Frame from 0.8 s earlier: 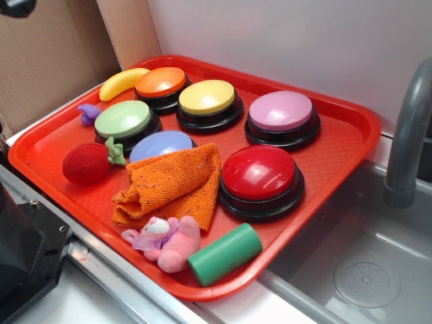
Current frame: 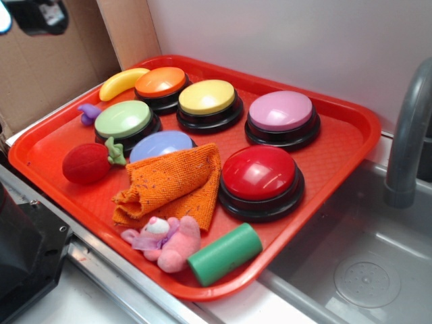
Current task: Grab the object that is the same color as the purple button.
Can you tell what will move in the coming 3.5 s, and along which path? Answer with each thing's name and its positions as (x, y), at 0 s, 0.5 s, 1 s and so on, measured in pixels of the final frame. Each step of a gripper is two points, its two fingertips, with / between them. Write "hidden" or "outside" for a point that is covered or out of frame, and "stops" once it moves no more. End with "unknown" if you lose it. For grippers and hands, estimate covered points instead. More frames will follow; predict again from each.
small purple toy: (89, 114) (89, 114) (89, 114) (89, 114) (89, 114) (89, 113) (86, 110) (72, 78)
robot's right gripper: (7, 32)/(52, 31) (36, 71)/(89, 54) (59, 98)/(104, 77) (64, 116)/(104, 95) (68, 123)/(106, 102) (77, 122)/(106, 106) (77, 113)/(97, 102) (70, 69)/(92, 63)

